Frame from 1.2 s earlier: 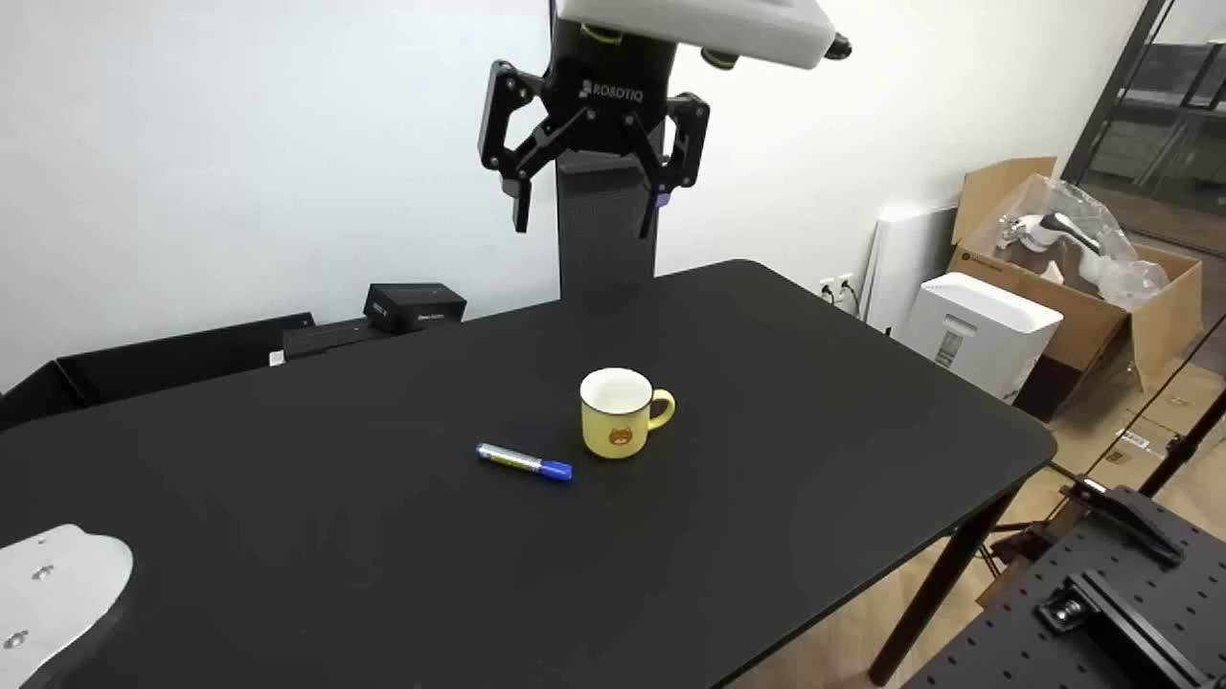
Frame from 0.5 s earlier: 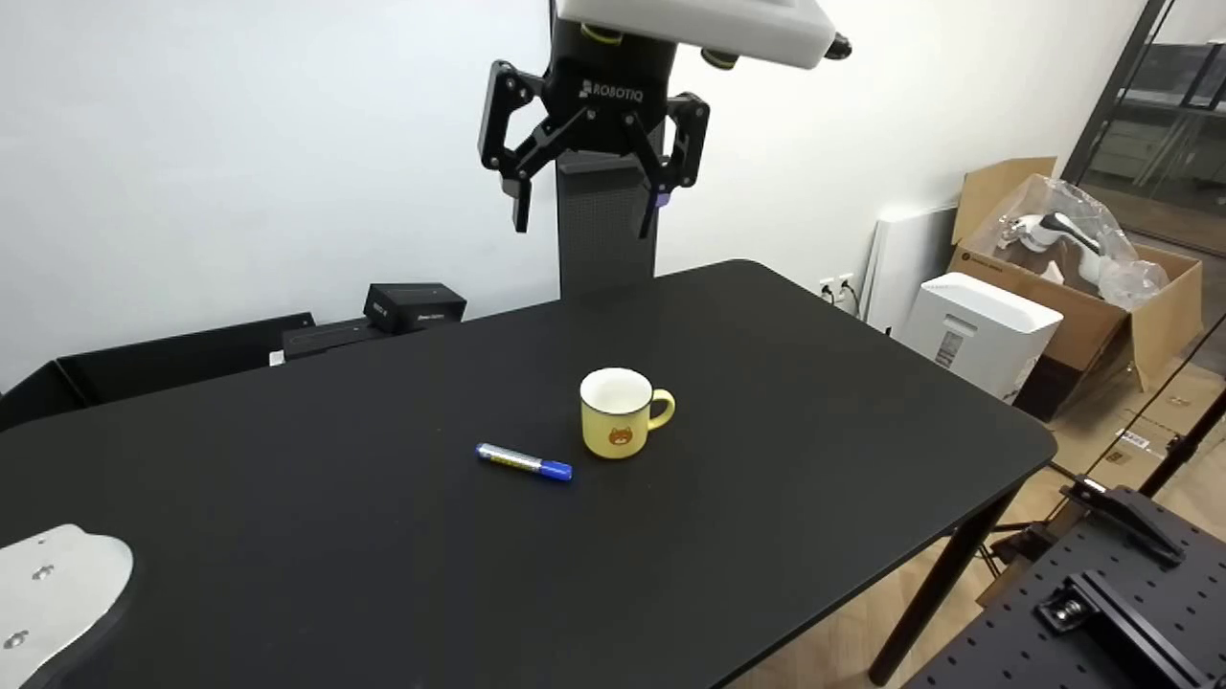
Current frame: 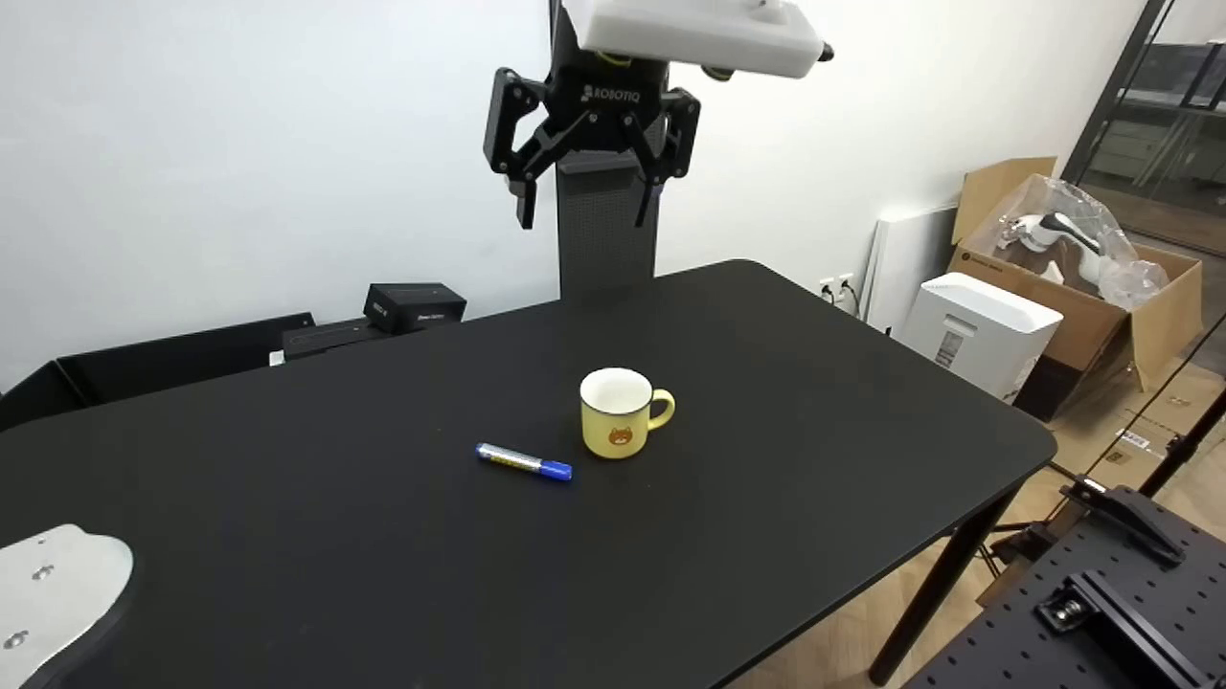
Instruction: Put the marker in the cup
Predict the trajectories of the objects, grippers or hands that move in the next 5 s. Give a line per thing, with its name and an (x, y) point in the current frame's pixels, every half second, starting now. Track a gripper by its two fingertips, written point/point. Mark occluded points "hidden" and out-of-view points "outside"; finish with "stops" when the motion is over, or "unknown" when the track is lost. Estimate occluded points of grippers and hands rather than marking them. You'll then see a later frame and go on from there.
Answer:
gripper: (627, 219)/(528, 221) (562, 229)/(490, 250) (548, 310)/(498, 345) (543, 306)/(498, 346) (535, 325)/(499, 378) (578, 388)/(544, 440) (570, 387)/(537, 440) (546, 410)/(513, 464) (543, 427)/(513, 481) (528, 448)/(507, 486) (514, 456)/(507, 468)

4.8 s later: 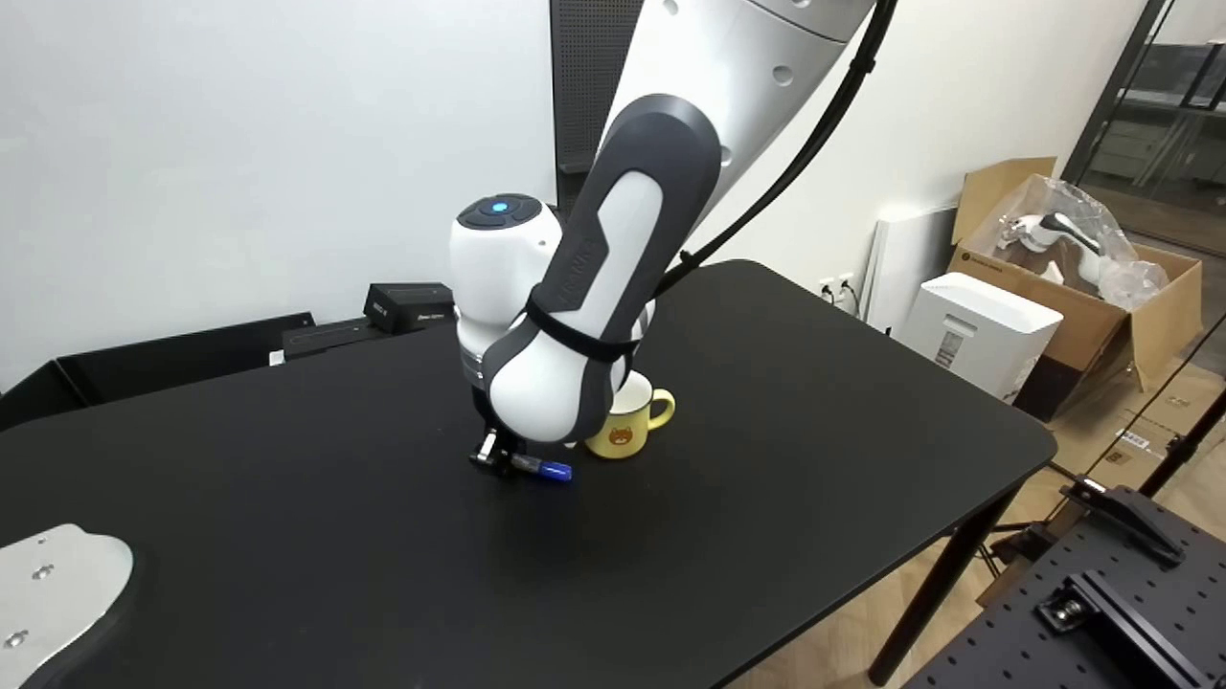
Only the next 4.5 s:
marker with blue cap: (525, 461) (523, 461) (544, 404) (600, 326) (664, 315) (660, 357) (644, 381) (637, 392) (629, 402) (625, 408)
gripper: (517, 453)/(505, 474) (516, 455)/(509, 467) (533, 398)/(526, 409) (591, 311)/(582, 321) (660, 314)/(650, 321) (656, 368)/(645, 375) (636, 380)/(624, 386) (631, 388)/(618, 392) (640, 384)/(623, 389) (648, 373)/(601, 384)

